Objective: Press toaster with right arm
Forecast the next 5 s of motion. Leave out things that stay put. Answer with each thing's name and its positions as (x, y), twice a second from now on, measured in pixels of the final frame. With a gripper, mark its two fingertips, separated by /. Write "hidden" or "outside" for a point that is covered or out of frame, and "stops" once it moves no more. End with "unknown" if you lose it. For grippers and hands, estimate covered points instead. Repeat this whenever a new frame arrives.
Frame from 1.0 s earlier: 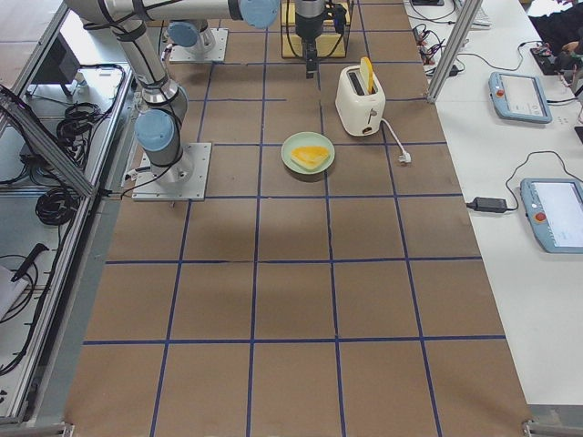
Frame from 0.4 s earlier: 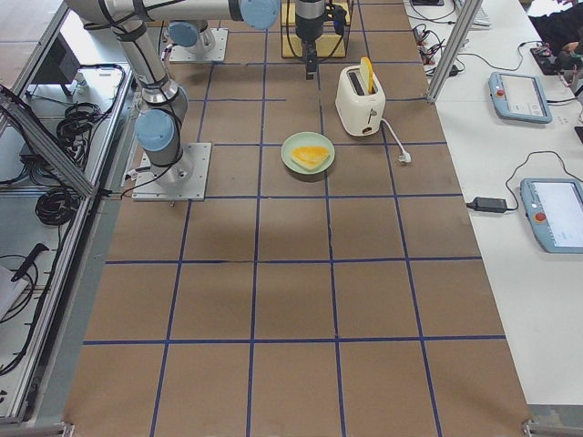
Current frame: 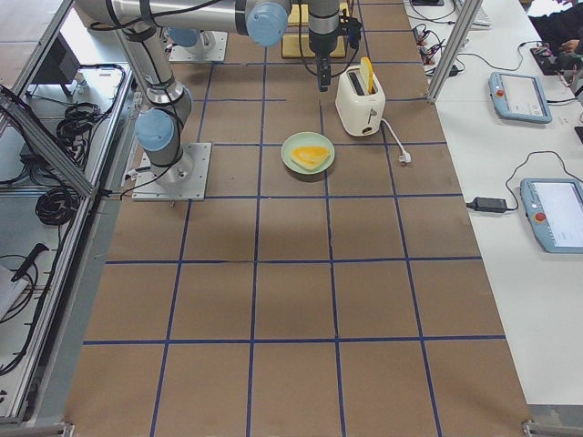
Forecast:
black robot gripper: (323, 91)/(323, 86) (343, 92)/(343, 88) (371, 102)/(370, 98) (376, 108)/(376, 104) (374, 111)/(373, 108) (372, 114)/(371, 111) (372, 115)/(371, 112) (372, 115)/(372, 113) (376, 110)/(375, 107) stops

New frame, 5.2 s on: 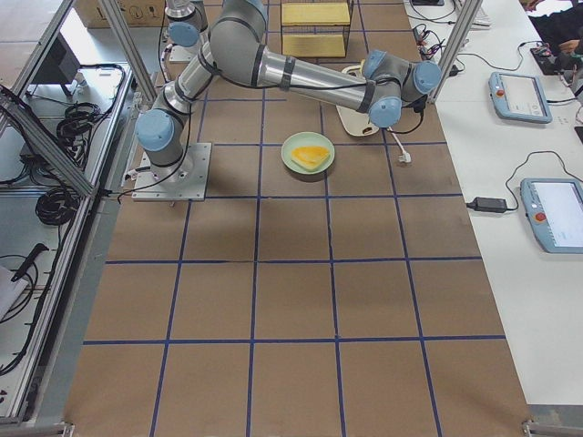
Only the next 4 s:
black robot gripper: (375, 106)/(374, 104) (375, 112)/(374, 109) (374, 116)/(373, 113) (374, 120)/(373, 117) (377, 108)/(373, 101) (382, 93)/(373, 82) (386, 79)/(373, 63) (366, 76)/(354, 60) (340, 76)/(329, 61)

